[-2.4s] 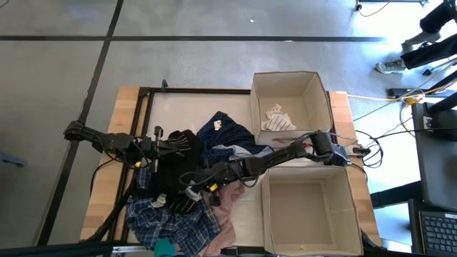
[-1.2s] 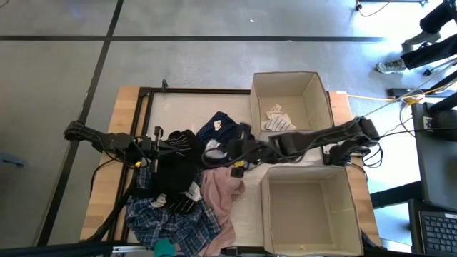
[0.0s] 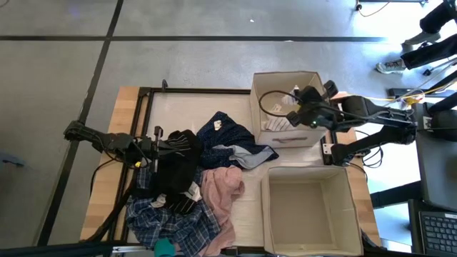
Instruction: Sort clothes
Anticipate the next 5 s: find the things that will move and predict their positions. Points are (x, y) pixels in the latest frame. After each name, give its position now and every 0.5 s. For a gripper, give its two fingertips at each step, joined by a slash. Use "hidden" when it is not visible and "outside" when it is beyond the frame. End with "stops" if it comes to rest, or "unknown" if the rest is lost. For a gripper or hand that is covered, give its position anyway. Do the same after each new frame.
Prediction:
white striped sock: (293, 96) (289, 116) (289, 121) stops
robot's right gripper: (297, 94)/(298, 93) (293, 102)/(294, 101) (288, 109)/(294, 104) (269, 116)/(275, 109) (241, 139)/(243, 129) (220, 165)/(221, 154) (205, 182)/(205, 171) (201, 204)/(199, 193) (197, 201)/(197, 191) (196, 195)/(196, 194) (199, 188)/(199, 187)

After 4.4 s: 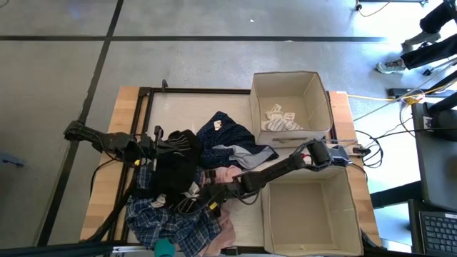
plain white sock: (192, 191) (195, 187) (198, 182) (207, 170) (231, 147) (253, 123) (268, 101) (278, 111) (282, 119) stops
robot's right gripper: (196, 196)/(195, 194) (197, 190)/(197, 189) (206, 176)/(206, 175) (219, 162)/(219, 161) (237, 140)/(237, 139) (261, 112)/(262, 112) (280, 88)/(281, 87) (292, 98)/(293, 97) (290, 108)/(293, 107) (286, 110)/(296, 105) (255, 113)/(264, 105)

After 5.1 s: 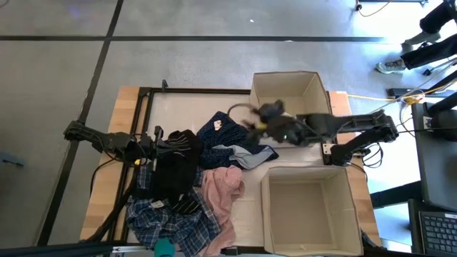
black striped sock: (185, 205) (185, 205) (185, 205) (185, 205) (185, 205) (185, 205) (185, 204) (192, 185) (203, 159) (236, 124) (278, 103)
robot's right gripper: (242, 121)/(250, 112) (209, 160)/(213, 147) (194, 178)/(197, 165) (190, 205)/(188, 193) (192, 209)/(191, 197) (192, 205)/(191, 202) (190, 202)/(190, 202) (191, 190)/(191, 190) (210, 158)/(210, 157) (242, 128)/(243, 127) (281, 108)/(282, 107)

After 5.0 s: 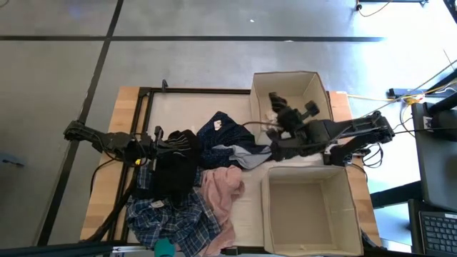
black striped sock: (278, 103) (279, 114) (280, 120) hidden hidden (281, 122) stops
robot's right gripper: (281, 108)/(282, 107) (287, 105)/(288, 104) (286, 110)/(287, 109) (282, 111)/(290, 106) (244, 117)/(252, 109) (207, 156)/(210, 145) (189, 176)/(190, 165) (174, 183)/(175, 172) (175, 182)/(176, 172) (178, 179)/(179, 172) (181, 166)/(181, 166)

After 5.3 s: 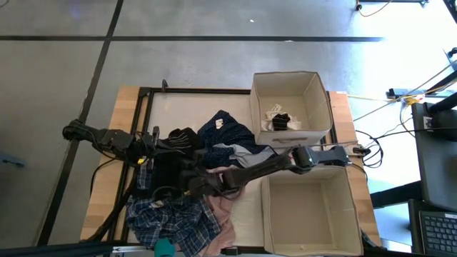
black pants: (176, 166) (177, 165) (182, 163) (186, 163) (190, 163) (188, 167) (188, 167) (188, 167) (188, 167) (188, 165) (188, 163)
black striped sock: (180, 142) (180, 142) (183, 140) (194, 137) (203, 135) (205, 138) (205, 138) (205, 138) (205, 138) (205, 136) (205, 133)
robot's right gripper: (180, 160)/(180, 160) (189, 154)/(189, 154) (213, 137)/(213, 137) (245, 112)/(245, 112) (209, 156)/(209, 156) (189, 170)/(189, 169) (181, 173)/(182, 168) (175, 181)/(176, 163) (183, 175)/(183, 161) (184, 167)/(184, 166) (188, 158)/(188, 158)

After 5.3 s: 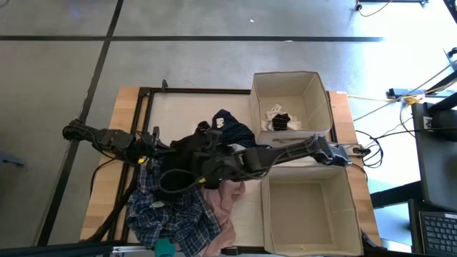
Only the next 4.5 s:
black pants: (188, 161) (197, 150) (209, 137) (235, 116) (250, 108) (247, 118) (243, 128) stops
robot's left gripper: (175, 151)/(175, 151) (175, 151)/(175, 151) (175, 151)/(175, 151) (175, 151)/(175, 151) (176, 147)/(176, 147) (176, 145)/(176, 145) (176, 145)/(176, 145) (175, 143)/(175, 143) stops
robot's right gripper: (191, 150)/(191, 149) (208, 124)/(208, 124) (248, 84)/(249, 84) (293, 47)/(293, 47) (333, 19)/(333, 18) (312, 49)/(312, 49) (294, 88)/(294, 87) (292, 96)/(299, 91) (242, 114)/(247, 102) (236, 144)/(232, 132)

